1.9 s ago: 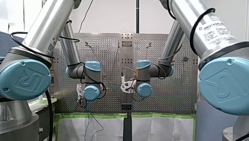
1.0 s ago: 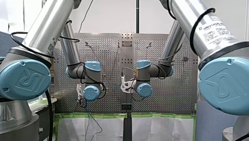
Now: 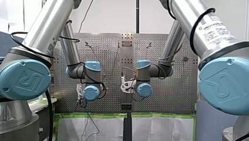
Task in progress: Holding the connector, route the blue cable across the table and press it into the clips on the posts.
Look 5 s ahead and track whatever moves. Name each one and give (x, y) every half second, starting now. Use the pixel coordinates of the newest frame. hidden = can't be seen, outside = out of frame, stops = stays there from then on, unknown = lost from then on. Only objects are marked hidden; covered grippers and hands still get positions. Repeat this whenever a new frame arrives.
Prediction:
blue cable with connector: (88, 109) (89, 109) (89, 109) (88, 109) (88, 109) (88, 109) (88, 110) (87, 110) (85, 106) (83, 98) (80, 91)
robot's left gripper: (101, 85) (101, 85) (101, 85) (101, 85) (101, 86) (101, 86) (101, 86) (101, 86) (96, 84) (95, 72) (90, 61)
robot's right gripper: (133, 84) (133, 84) (133, 84) (133, 84) (133, 84) (133, 84) (132, 89) (133, 97) (131, 90) (123, 72) (119, 66)

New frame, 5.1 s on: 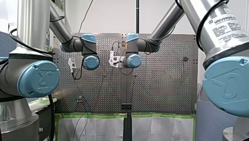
blue cable with connector: (79, 90) (78, 85) (77, 82) (76, 79) (75, 77) (75, 76) (74, 76) (74, 77) stops
robot's left gripper: (89, 60) (86, 52) (85, 48) (83, 44) (82, 42) (80, 44) (78, 46) (79, 48) (79, 52) (77, 56) (78, 58)
robot's right gripper: (119, 65) (114, 64) (111, 59) (110, 53) (109, 51) (109, 45) (109, 39) (112, 38) (112, 40) (110, 42) (108, 48)

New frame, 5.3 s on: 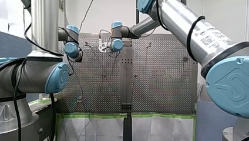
blue cable with connector: (76, 78) (75, 76) (76, 74) (78, 73) (77, 73) (77, 74) (77, 73) (80, 74) (82, 75) (81, 77) (76, 80)
robot's left gripper: (79, 58) (81, 51) (84, 46) (91, 41) (93, 40) (94, 46) (95, 49) (95, 52) (94, 55) (93, 56) (92, 66)
robot's right gripper: (109, 50) (110, 51) (111, 52) (111, 53) (112, 53) (112, 53) (112, 53) (112, 53) (112, 55) (113, 62) (114, 68)

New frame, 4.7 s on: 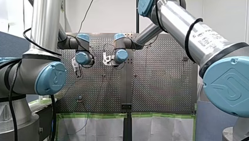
blue cable with connector: (80, 78) (75, 80) (76, 75) (77, 72) (78, 70) (79, 69) (80, 69) (80, 68) (81, 67) (83, 65) (85, 64)
robot's left gripper: (93, 60) (92, 71) (93, 77) (95, 75) (95, 78) (94, 75) (93, 78) (94, 78) (98, 75) (104, 70) (113, 71)
robot's right gripper: (113, 65) (113, 71) (115, 74) (117, 76) (121, 76) (124, 76) (125, 76) (126, 75) (126, 72) stops

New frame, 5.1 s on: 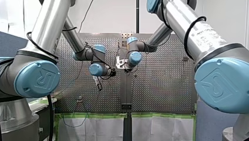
blue cable with connector: (86, 64) (86, 64) (86, 64) (86, 64) (87, 64) (88, 63) (90, 63) (91, 62) (92, 62) stops
robot's left gripper: (115, 72) (112, 71) (114, 74) (113, 74) (112, 70) (112, 61) (112, 51) (113, 44) (112, 47) (112, 48) (111, 52)
robot's right gripper: (126, 70) (127, 68) (125, 68) (125, 68) (125, 66) (127, 54) (128, 42) (128, 40) (130, 42) (132, 42) (135, 43)

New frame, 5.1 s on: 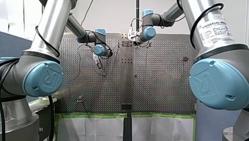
robot's left gripper: (111, 53) (113, 53) (112, 51) (114, 47) (119, 37) (124, 40) (126, 37) (129, 42) (129, 48) (127, 49) (126, 51)
robot's right gripper: (135, 43) (135, 43) (137, 43) (140, 43) (141, 42) (141, 42) (141, 42) (141, 42) (141, 42) (141, 42) (141, 46)

